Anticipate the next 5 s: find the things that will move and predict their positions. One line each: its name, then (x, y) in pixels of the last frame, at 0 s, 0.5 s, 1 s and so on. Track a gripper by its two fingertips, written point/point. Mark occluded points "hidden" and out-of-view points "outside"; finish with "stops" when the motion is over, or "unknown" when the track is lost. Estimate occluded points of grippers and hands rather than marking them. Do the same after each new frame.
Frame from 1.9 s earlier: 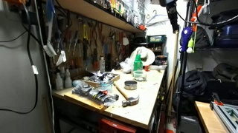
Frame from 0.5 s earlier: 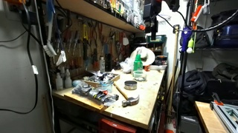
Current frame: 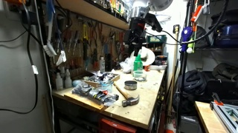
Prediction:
translucent blue cup: (107, 87) (107, 87) (107, 87) (107, 87) (107, 87) (107, 87) (107, 87) (106, 86) (109, 76) (119, 71) (123, 74)
gripper: (136, 56)/(128, 54) (126, 66)/(117, 65) (125, 67)/(116, 66) (122, 73)/(112, 74) (117, 78)/(108, 80) (114, 82)/(107, 83) (112, 84)/(107, 86) (110, 85)/(108, 86) (114, 76)/(113, 76) (124, 71)/(123, 71) (128, 73)/(127, 73)

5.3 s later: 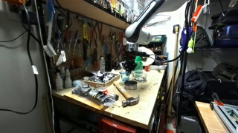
gripper: (129, 76)/(128, 76) (128, 78)/(126, 78) (129, 76)/(124, 77) (129, 70)/(123, 72) (133, 74)/(130, 79) (133, 76)/(131, 80) (133, 79)/(133, 85) (133, 83)/(133, 87) (132, 85)/(132, 87) (131, 86)/(131, 88) (130, 87)/(130, 87)

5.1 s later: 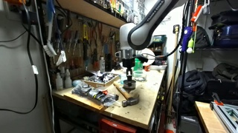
short round tin can: (129, 84) (129, 77) (129, 70) (126, 67) (123, 68) (123, 67) (123, 66) (122, 65) (122, 65) (122, 64) (122, 62)
gripper: (130, 86)/(130, 86) (132, 79)/(132, 79) (131, 69)/(131, 69) (128, 64)/(128, 64) (124, 66)/(124, 66) (125, 65)/(125, 65) (124, 64)/(124, 63) (124, 63)/(124, 63) (125, 62)/(125, 62) (125, 61)/(125, 60) (125, 59)/(125, 59)

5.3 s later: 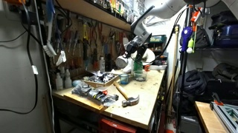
short round tin can: (122, 62) (122, 62) (123, 61) (124, 61) (124, 62) (123, 63) (123, 61) (123, 60) (123, 58) (123, 57) (123, 56)
gripper: (124, 59)/(124, 58) (124, 59)/(124, 59) (125, 59)/(125, 58) (128, 58)/(128, 57) (127, 59)/(127, 59) (126, 61)/(126, 60) (126, 60)/(126, 59) (126, 56)/(126, 56) (125, 55)/(125, 55) (126, 54)/(126, 53) (125, 52)/(125, 52)

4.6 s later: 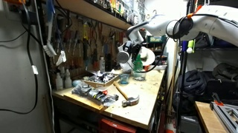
short round tin can: (123, 57) (123, 56) (123, 55) (123, 55) (123, 54) (124, 54) (124, 53) (124, 53) (124, 52) (124, 50) (124, 48)
gripper: (125, 53)/(126, 53) (125, 52)/(125, 52) (125, 52)/(125, 51) (126, 50)/(126, 50) (126, 50)/(126, 49) (126, 50)/(127, 50) (127, 49)/(127, 49) (127, 49)/(127, 49) (126, 49)/(126, 49) (126, 46)/(127, 46) (127, 45)/(127, 44)

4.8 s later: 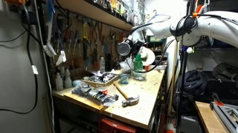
short round tin can: (124, 48) (124, 47) (123, 47) (122, 48) (121, 51) (120, 53) (115, 60) (113, 65) (114, 69) (119, 73) (123, 75)
gripper: (127, 45)/(127, 45) (127, 43)/(127, 43) (126, 43)/(126, 43) (125, 44)/(125, 44) (124, 47)/(124, 46) (122, 49)/(122, 48) (117, 57)/(117, 56) (115, 64)/(115, 63) (115, 69)/(115, 69) (121, 74)/(121, 75) (128, 77)/(129, 77)

